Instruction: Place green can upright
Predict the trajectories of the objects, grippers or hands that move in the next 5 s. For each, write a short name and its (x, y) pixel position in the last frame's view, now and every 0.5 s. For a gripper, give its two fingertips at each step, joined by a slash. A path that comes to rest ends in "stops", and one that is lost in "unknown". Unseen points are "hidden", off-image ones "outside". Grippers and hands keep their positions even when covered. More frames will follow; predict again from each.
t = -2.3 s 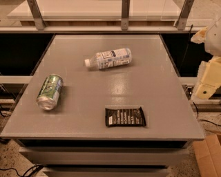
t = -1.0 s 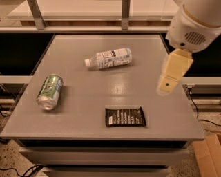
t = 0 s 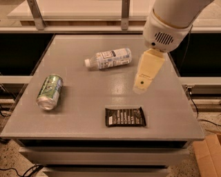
robot gripper with yellow fingers: (138, 92)/(146, 38) (110, 93)/(129, 43) (82, 94)/(112, 49) (63, 94)/(102, 52) (60, 92)/(102, 53) (51, 91)/(97, 55) (37, 89)/(89, 58) (26, 88)/(85, 63) (18, 88)/(81, 67) (11, 89)/(78, 72) (8, 91)/(75, 76)

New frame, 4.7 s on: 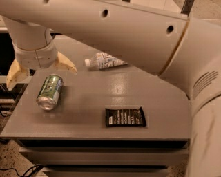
green can: (50, 92) (50, 92) (50, 92) (50, 92) (50, 92) (50, 92) (49, 92) (49, 89) (48, 84) (47, 74) (48, 70)
robot gripper with yellow fingers: (9, 90)/(76, 73) (8, 92)/(75, 77) (11, 92)/(75, 78) (14, 92)/(76, 80) (17, 91)/(77, 82) (23, 92)/(74, 85) (36, 93)/(66, 90) (38, 91)/(63, 86) (36, 86)/(61, 80) (34, 79)/(60, 69) (33, 74)/(57, 63)

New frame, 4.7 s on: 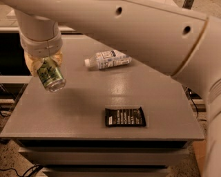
green can: (48, 72) (47, 69) (48, 68) (47, 68) (46, 70) (45, 74) (45, 80) (46, 81) (47, 80) (47, 78) (49, 79)
robot gripper with yellow fingers: (34, 76)/(60, 65) (32, 73)/(55, 62) (31, 72)/(53, 60) (31, 72)/(51, 60) (30, 74)/(45, 60) (30, 79)/(40, 62) (33, 85)/(40, 66) (35, 87)/(41, 67) (36, 85)/(43, 66) (37, 84)/(43, 64) (37, 84)/(44, 62)

